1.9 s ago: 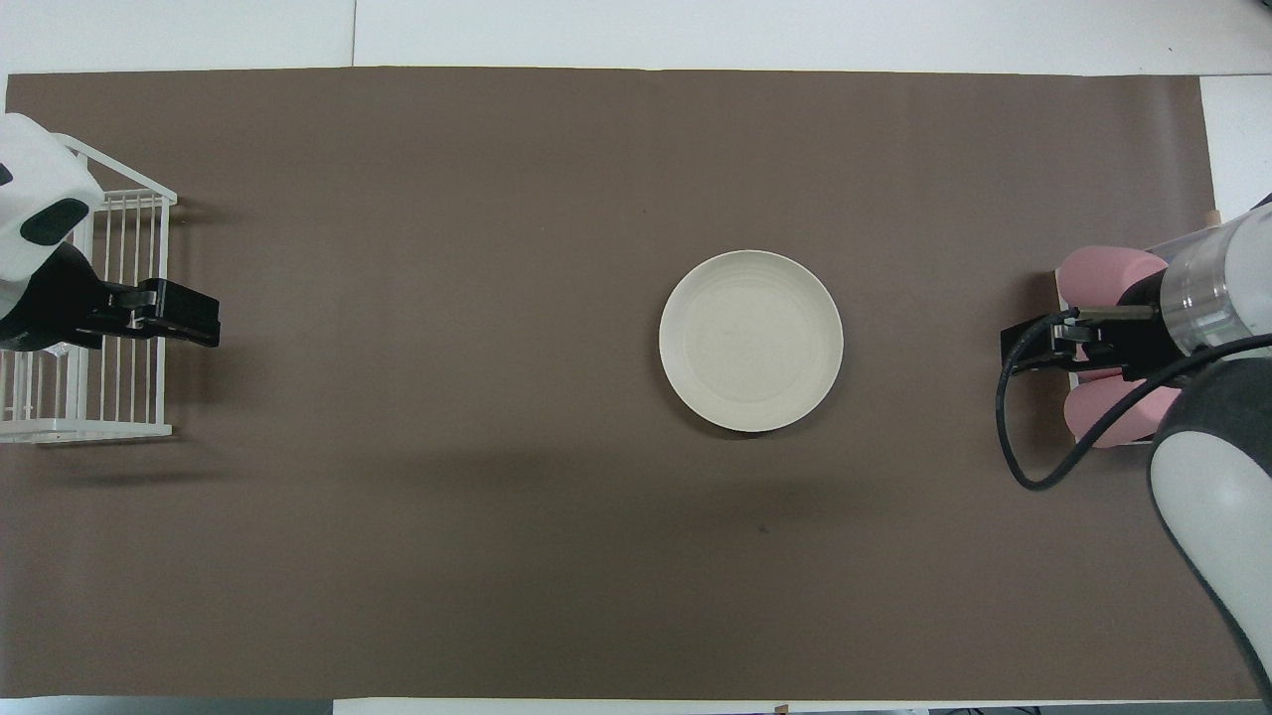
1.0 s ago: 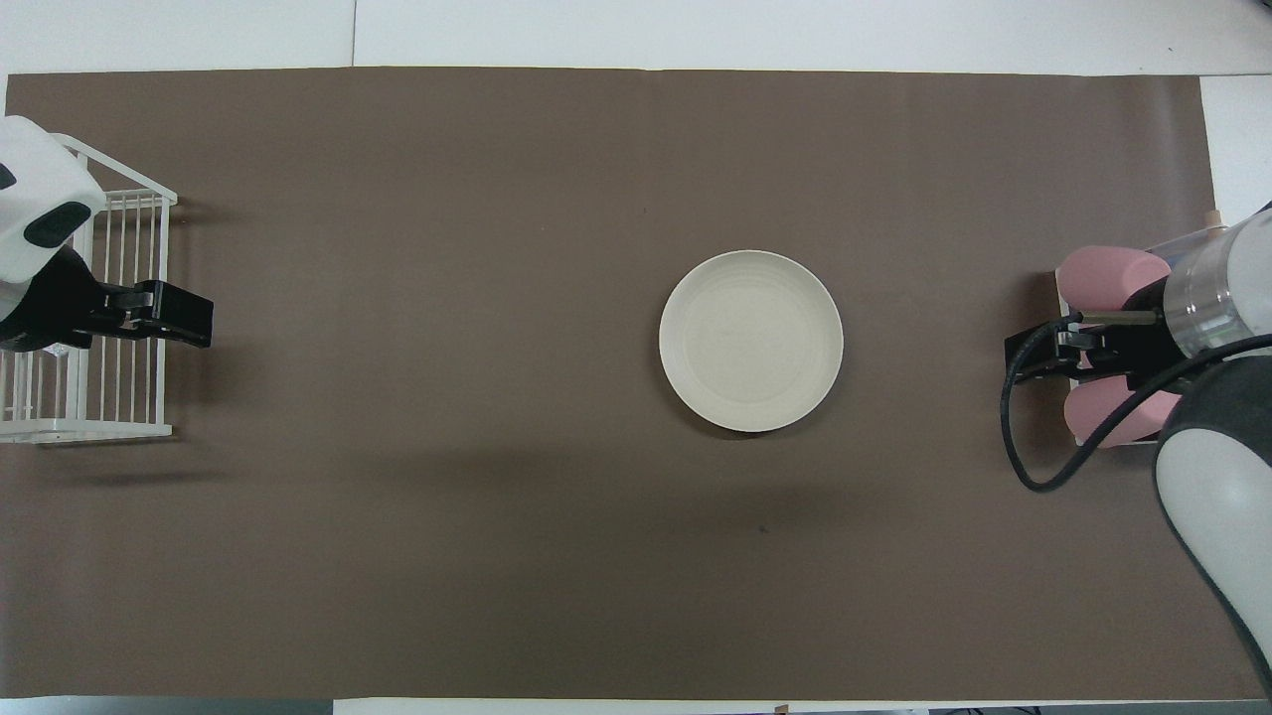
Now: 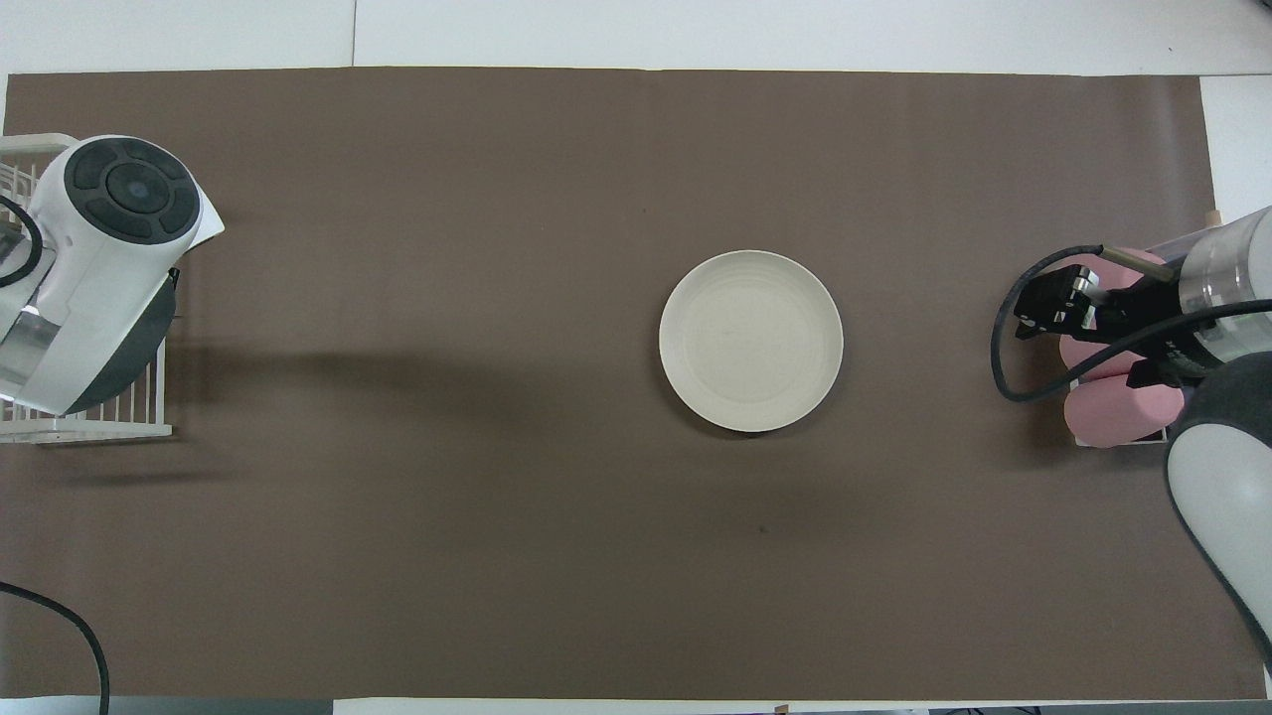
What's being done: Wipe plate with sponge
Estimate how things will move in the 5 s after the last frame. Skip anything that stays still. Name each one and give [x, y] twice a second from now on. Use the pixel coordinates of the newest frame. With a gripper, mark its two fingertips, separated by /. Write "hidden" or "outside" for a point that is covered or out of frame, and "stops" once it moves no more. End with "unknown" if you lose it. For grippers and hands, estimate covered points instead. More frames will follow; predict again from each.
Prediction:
silver mesh sponge: hidden hidden hidden hidden [58, 302] [192, 300] [321, 302] [421, 314] [503, 365] [546, 382] [556, 386]
robot's left gripper: [117, 290]/[3, 264] [108, 294]/outside [88, 309]/[6, 296] [50, 305]/[45, 305] [57, 277]/[52, 277] [171, 262]/[166, 263] [283, 268]/[281, 271] [380, 287]/[380, 290] [460, 341]/[460, 344] [507, 359]/[507, 361] [517, 364]/[517, 366]
robot's right gripper: [1128, 371]/[1025, 327] [1164, 354]/[1069, 296] [1121, 387]/[1049, 303] [1051, 408]/[998, 313] [962, 410]/[932, 304] [910, 413]/[888, 306] [800, 438]/[794, 330] [721, 439]/[725, 333] [687, 441]/[689, 336] [656, 456]/[654, 350] [607, 460]/[611, 352]

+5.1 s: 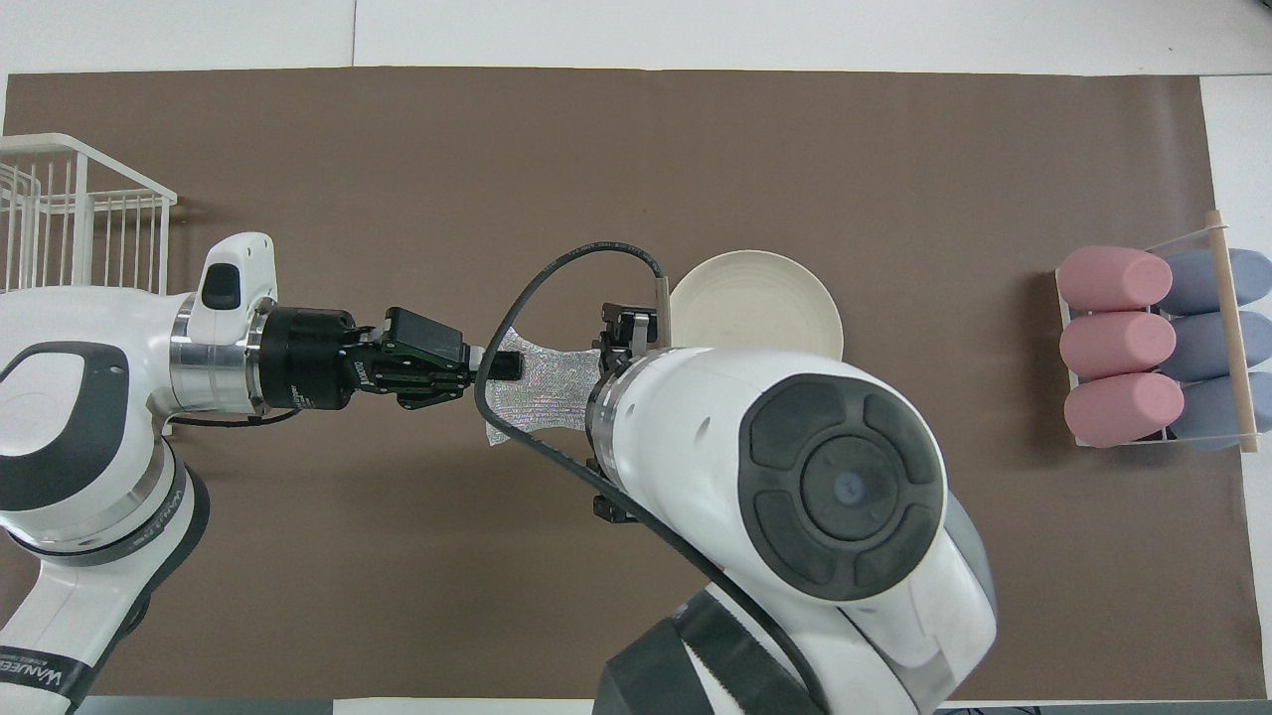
silver mesh sponge: [559, 387] [559, 389] [557, 391] [550, 389] [563, 390] [622, 385] [727, 367] [730, 375] [732, 373] [768, 358] [738, 370]
robot's left gripper: [517, 364]/[517, 366] [519, 368]/[518, 370] [518, 370]/[518, 372] [516, 370]/[516, 372] [519, 371]/[519, 374] [509, 377]/[497, 413] [452, 399]/[410, 428] [336, 407]/[276, 424] [310, 402]/[240, 414] stops
robot's right gripper: [600, 457]/[604, 350] [577, 437]/[583, 332] [577, 431]/[583, 338] [576, 398]/[577, 370] [577, 391]/[577, 379] [650, 378]/[649, 367] [758, 350]/[755, 342] [747, 357]/[743, 350] [745, 358]/[742, 350] [788, 340]/[785, 333] [754, 354]/[750, 347]

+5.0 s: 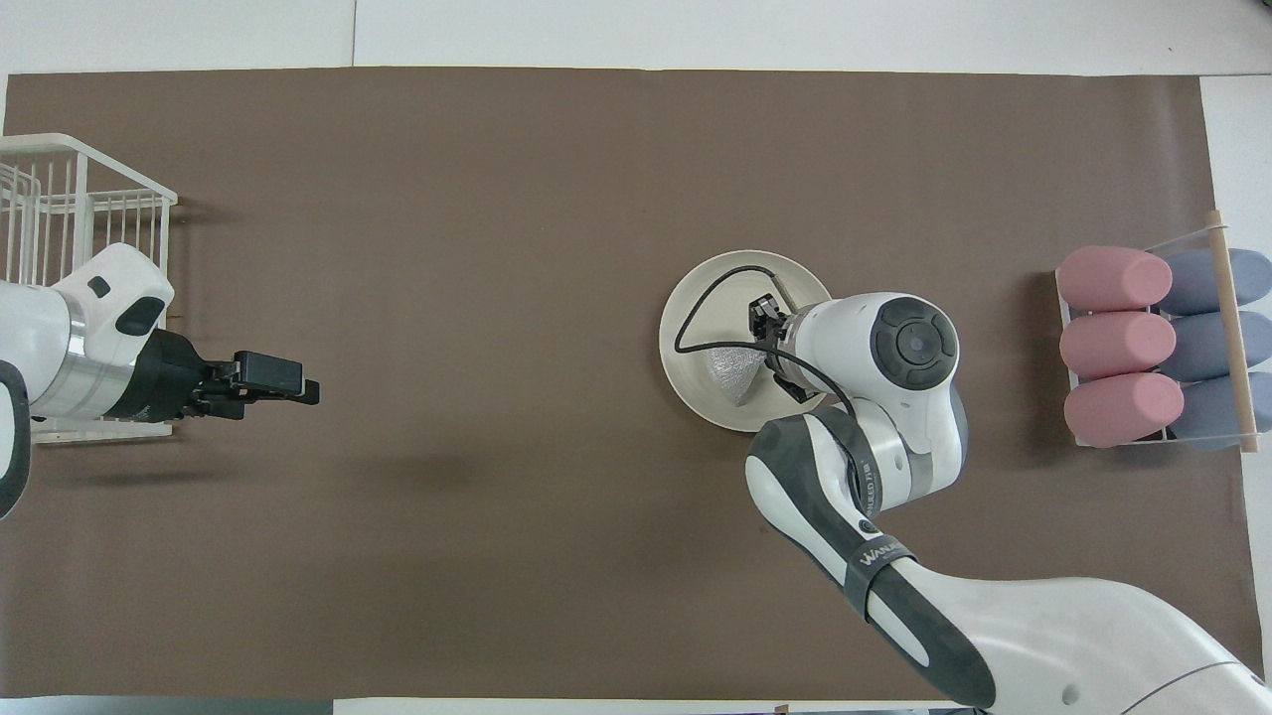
silver mesh sponge: [739, 369] [719, 381] [758, 363] [736, 373] [715, 361] [677, 338] [598, 383] stops
robot's left gripper: [312, 393]/[242, 408] [311, 391]/[241, 407] [311, 384]/[241, 399] [311, 383]/[241, 399] [312, 384]/[242, 399] [339, 374]/[277, 397] [398, 327]/[371, 372] [506, 327]/[485, 370] [550, 348]/[529, 379] [570, 364]/[561, 374] [564, 367]/[563, 368]
robot's right gripper: [758, 353]/[754, 345] [738, 363]/[734, 356] [790, 339]/[786, 332] [753, 355]/[749, 348] [739, 352]/[736, 344] [702, 335]/[701, 325] [624, 387]/[623, 376] [617, 388]/[617, 377] [617, 387]/[616, 375] [617, 386]/[617, 375] [620, 395]/[618, 362]

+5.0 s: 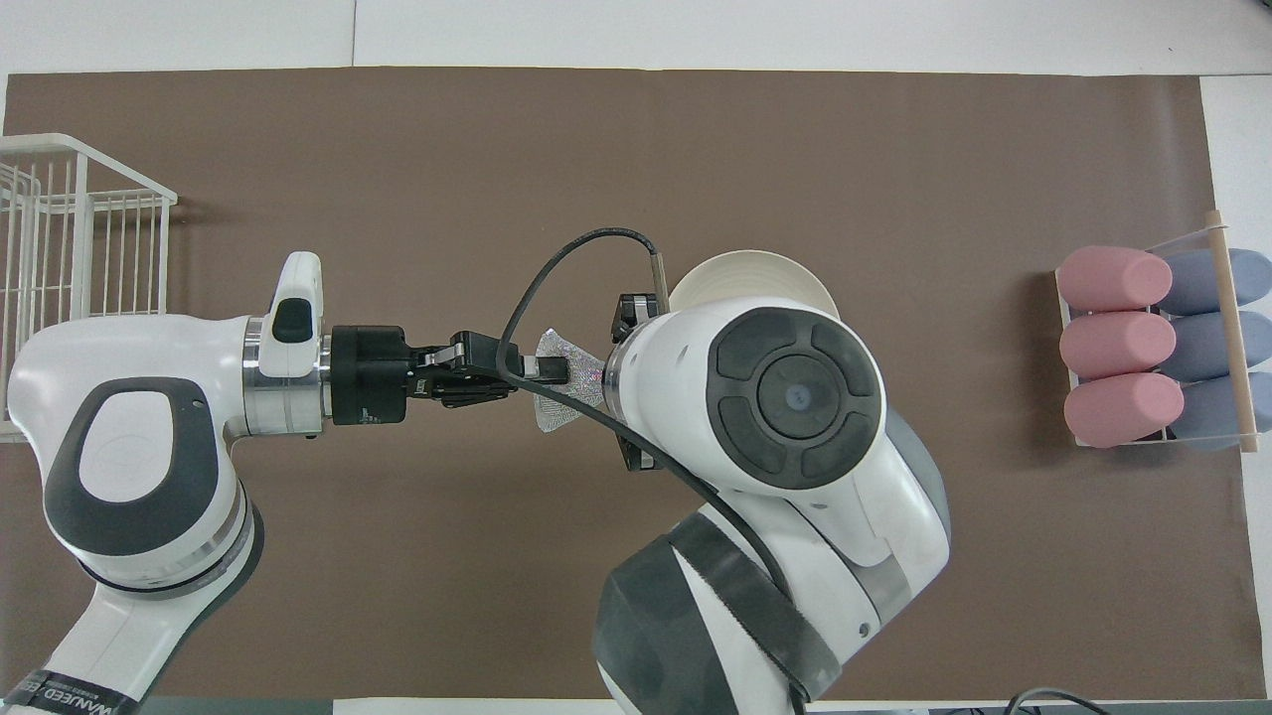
silver mesh sponge: [592, 383] [582, 385] [515, 382] [410, 381] [260, 392] [113, 361] hidden hidden hidden hidden hidden
robot's left gripper: [564, 367]/[563, 368] [552, 364]/[551, 365] [483, 368]/[482, 369] [383, 358]/[380, 360] [248, 365]/[243, 366] [97, 328]/[91, 329] outside outside [14, 273]/[8, 273] [46, 277]/[40, 278] [100, 273]/[19, 278]
robot's right gripper: [619, 393]/[618, 364] [721, 408]/[685, 316] [937, 361]/[859, 294] [1066, 346]/[969, 309] [1159, 311]/[1051, 310] [1191, 306]/[1085, 316] [1207, 315]/[1101, 324] [1214, 314]/[1107, 323] [1202, 311]/[1095, 322] stops

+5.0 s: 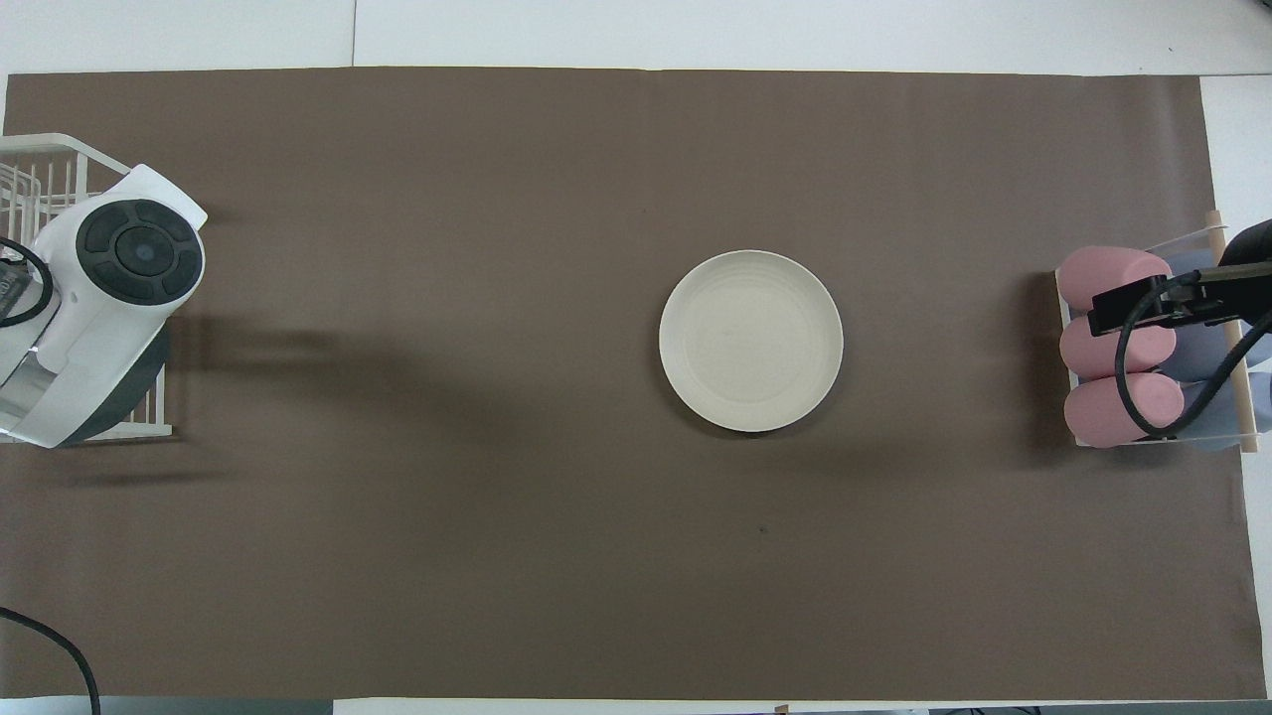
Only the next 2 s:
robot's left gripper: [105, 273]/[16, 278] [131, 257]/[22, 276] [140, 253]/[31, 288] [161, 327]/[48, 354] [154, 336]/[35, 354]

